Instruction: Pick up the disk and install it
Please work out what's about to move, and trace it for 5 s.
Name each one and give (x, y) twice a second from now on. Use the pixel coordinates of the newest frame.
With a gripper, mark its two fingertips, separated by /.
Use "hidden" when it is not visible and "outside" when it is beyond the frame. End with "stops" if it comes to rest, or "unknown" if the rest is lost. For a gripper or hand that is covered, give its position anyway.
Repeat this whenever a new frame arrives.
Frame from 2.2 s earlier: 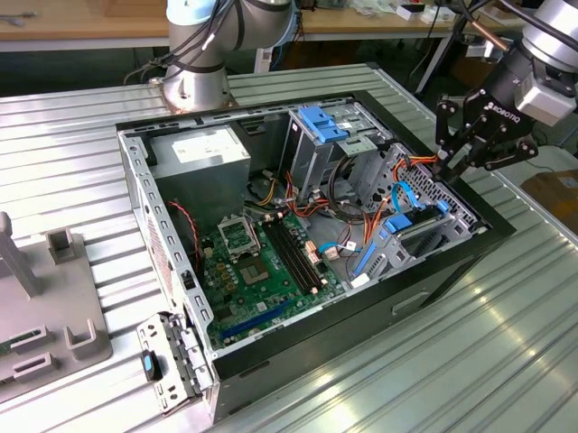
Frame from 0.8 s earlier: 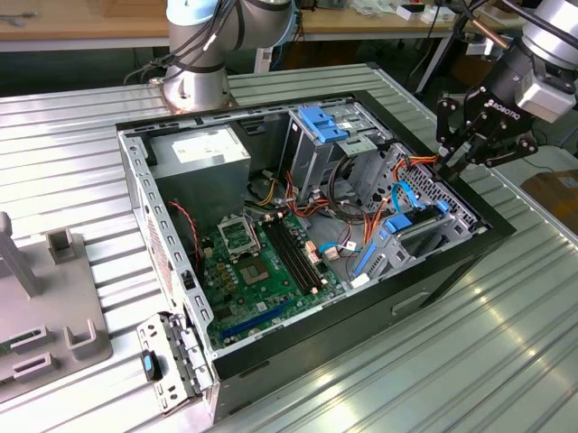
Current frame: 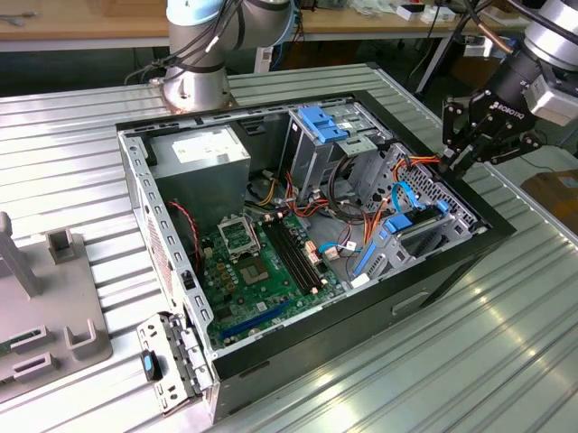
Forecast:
multicolored SATA power cable: (419, 165) (418, 165) (417, 165) (416, 165) (417, 164) (417, 163) (416, 163) (414, 162) (413, 162) (412, 161) (407, 166)
gripper: (447, 167)/(460, 171) (443, 164)/(456, 168) (439, 163)/(452, 166) (440, 161)/(452, 165) (444, 162)/(448, 164) (444, 162)/(448, 164) (445, 161)/(449, 162) (449, 156)/(453, 157) (445, 157)/(449, 159) (437, 162)/(441, 164) (431, 168)/(436, 169)

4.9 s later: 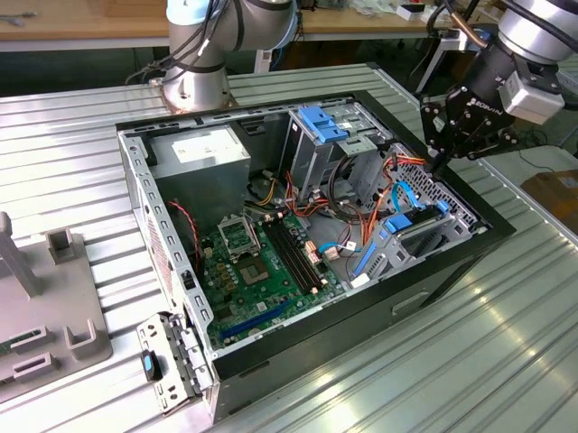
multicolored SATA power cable: (407, 166) (404, 168) (403, 169) (405, 169) (405, 169) (405, 170) (405, 170) (406, 172) (408, 175) (410, 178) (412, 181)
gripper: (432, 167)/(436, 168) (428, 171)/(432, 172) (428, 172)/(432, 174) (428, 173)/(432, 175) (428, 173)/(432, 176) (428, 174)/(432, 176) (424, 177)/(428, 179) (425, 179)/(429, 182) (427, 181)/(431, 184) (428, 183)/(432, 186) (431, 192)/(434, 195)

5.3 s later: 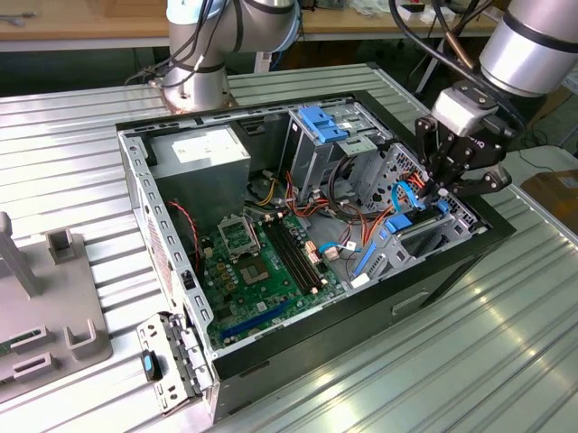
gripper: (429, 196)/(432, 199) (428, 199)/(432, 202) (429, 200)/(432, 203) (429, 201)/(432, 204) (426, 201)/(430, 205) stops

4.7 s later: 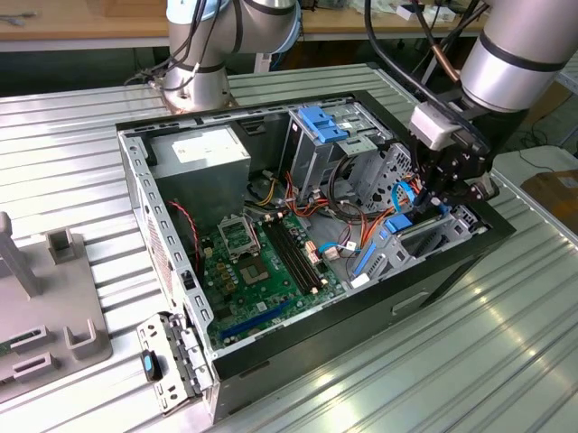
gripper: (423, 202)/(426, 206) (423, 202)/(426, 205) (422, 203)/(425, 206) (421, 204)/(424, 208) (420, 205)/(423, 208) (420, 205)/(422, 209) (419, 205)/(423, 209) (420, 200)/(426, 207) (424, 194)/(431, 202) (428, 193)/(435, 200) (439, 188)/(446, 195)

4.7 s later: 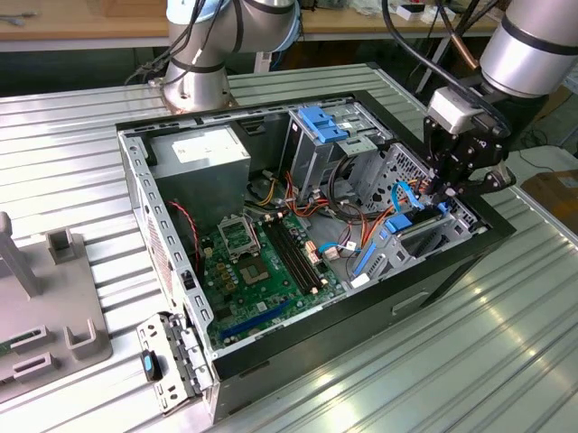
gripper: (436, 190)/(442, 197) (440, 186)/(447, 193) (448, 182)/(455, 189) (457, 179)/(464, 185) (456, 179)/(463, 185) (454, 179)/(462, 185) (454, 180)/(462, 186) (455, 182)/(463, 188) (452, 185)/(460, 191) stops

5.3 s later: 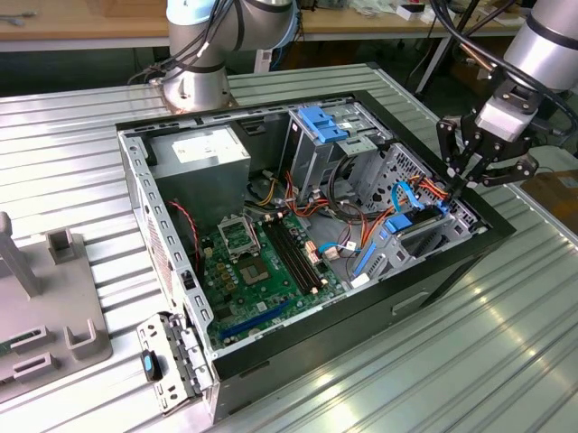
gripper: (454, 187)/(458, 189) (454, 187)/(458, 190) (452, 188)/(456, 191) (450, 190)/(454, 193) (448, 190)/(452, 193) (446, 189)/(449, 192) (446, 190)/(450, 193) (442, 192)/(446, 195) (440, 195)/(443, 198) stops

